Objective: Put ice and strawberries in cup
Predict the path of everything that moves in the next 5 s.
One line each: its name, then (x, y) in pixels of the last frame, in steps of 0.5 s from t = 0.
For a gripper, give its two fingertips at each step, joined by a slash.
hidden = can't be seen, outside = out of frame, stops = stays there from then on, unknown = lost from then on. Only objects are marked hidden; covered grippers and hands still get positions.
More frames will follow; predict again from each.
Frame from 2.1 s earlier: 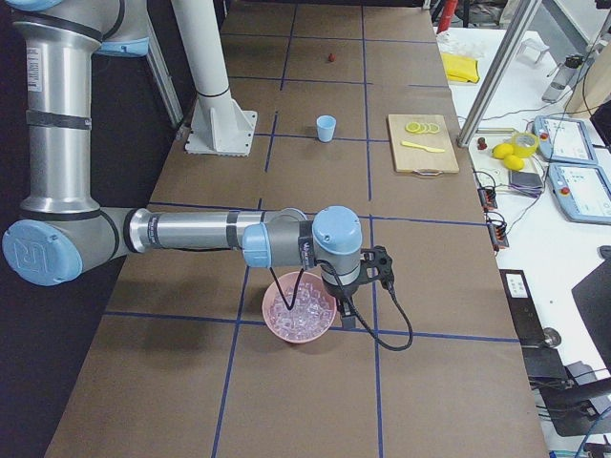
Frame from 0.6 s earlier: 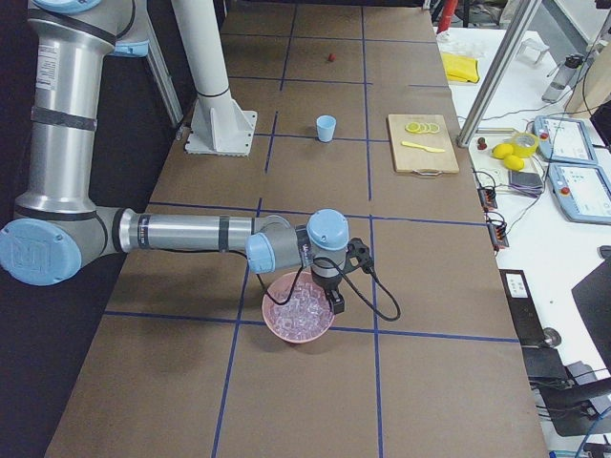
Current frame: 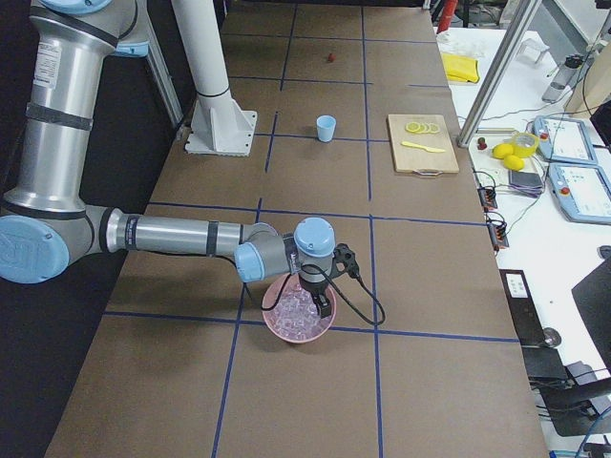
clear ice cube: (321, 317) (321, 317) (321, 317) (321, 317) (321, 317) (321, 317) (324, 312) (329, 305) (335, 270) (338, 216) (337, 172)
left gripper: (323, 318)/(329, 314) (321, 320)/(329, 316) (321, 321)/(329, 316) (319, 322)/(328, 317) (318, 321)/(326, 317) (317, 318)/(324, 315) (321, 313)/(327, 310) (326, 306)/(333, 303) (333, 271)/(337, 268) (337, 217)/(340, 214) (336, 172)/(338, 170)

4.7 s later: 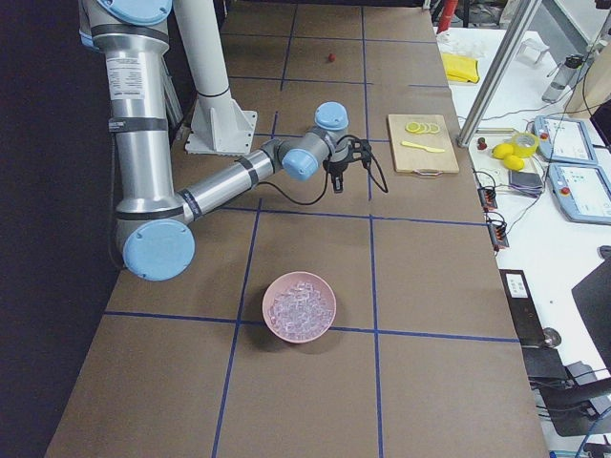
clear ice cube: (338, 192) (335, 155) (331, 139) (327, 126) (324, 114) hidden hidden hidden hidden hidden hidden
left gripper: (337, 193)/(340, 190) (334, 156)/(336, 153) (331, 140)/(332, 137) (327, 127)/(328, 124) (324, 116)/(325, 113) (326, 117)/(326, 114) (328, 122)/(328, 118) (332, 146)/(333, 142) (328, 197)/(331, 194) (321, 257)/(327, 253) (318, 290)/(324, 285)

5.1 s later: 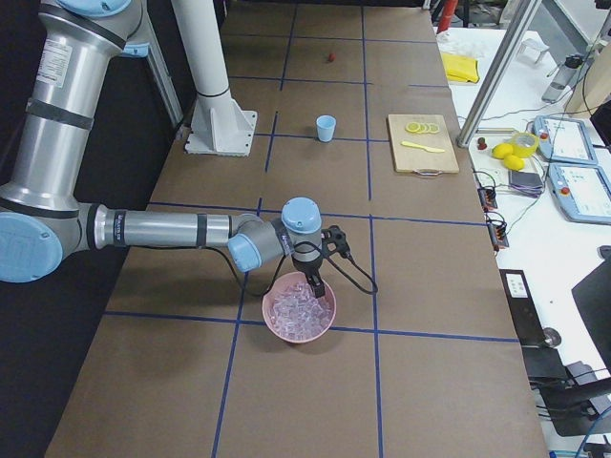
clear ice cube: (299, 314) (299, 314) (299, 314) (299, 314) (299, 314) (299, 311) (316, 285) (339, 250) (341, 208) (336, 163) (332, 138)
left gripper: (318, 298)/(323, 293) (302, 315)/(307, 310) (299, 316)/(304, 312) (298, 316)/(303, 312) (296, 315)/(302, 312) (296, 312)/(302, 309) (313, 286)/(319, 283) (337, 251)/(342, 248) (339, 209)/(343, 206) (335, 164)/(338, 161) (331, 139)/(333, 137)

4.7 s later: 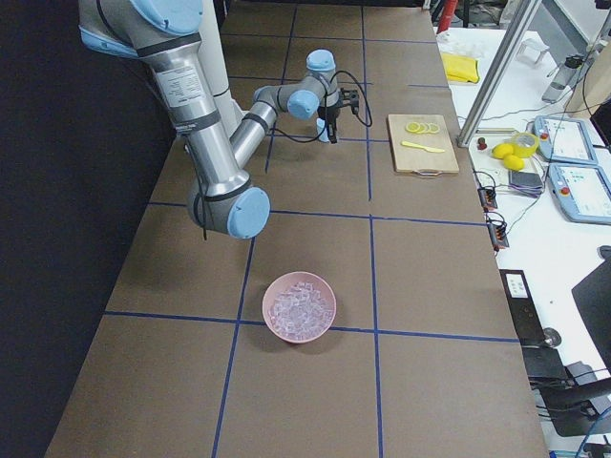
clear ice cube: (334, 143) (330, 135) (326, 126) (322, 118) hidden hidden hidden hidden hidden hidden hidden
left gripper: (333, 144)/(335, 141) (329, 136)/(331, 133) (326, 127)/(327, 124) (322, 119)/(323, 116) (326, 125)/(327, 122) (331, 132)/(332, 128) (333, 156)/(335, 152) (331, 203)/(336, 198) (328, 250)/(337, 244) (323, 287)/(334, 282) (315, 310)/(325, 304)

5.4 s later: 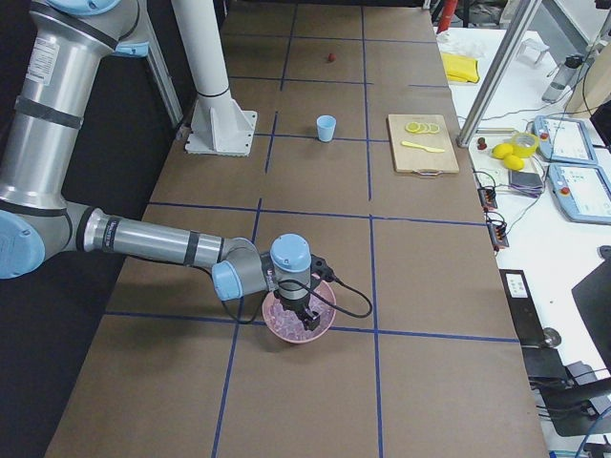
clear ice cube: (307, 330) (307, 330) (307, 330) (307, 329) (307, 328) (306, 327) (326, 282) (345, 237) (347, 197) (344, 158) (340, 128)
left gripper: (308, 329)/(317, 323) (307, 331)/(316, 325) (305, 335)/(314, 328) (304, 334)/(313, 327) (303, 332)/(312, 326) (303, 330)/(311, 324) (322, 285)/(331, 280) (342, 240)/(351, 235) (345, 200)/(352, 195) (342, 160)/(347, 156) (338, 130)/(341, 126)

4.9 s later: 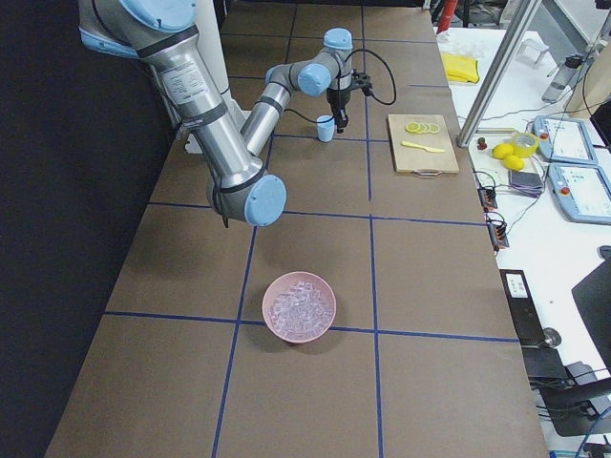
clear ice cube: (342, 130) (334, 122) (327, 115) hidden hidden hidden hidden hidden hidden hidden hidden
left gripper: (340, 132)/(344, 128) (333, 124)/(335, 121) (327, 117)/(327, 114) (339, 122)/(339, 119) (351, 127)/(352, 124) (363, 133)/(364, 129) (373, 162)/(377, 157) (369, 220)/(375, 216) (351, 280)/(358, 276) (312, 315)/(316, 310) (283, 341)/(284, 334)

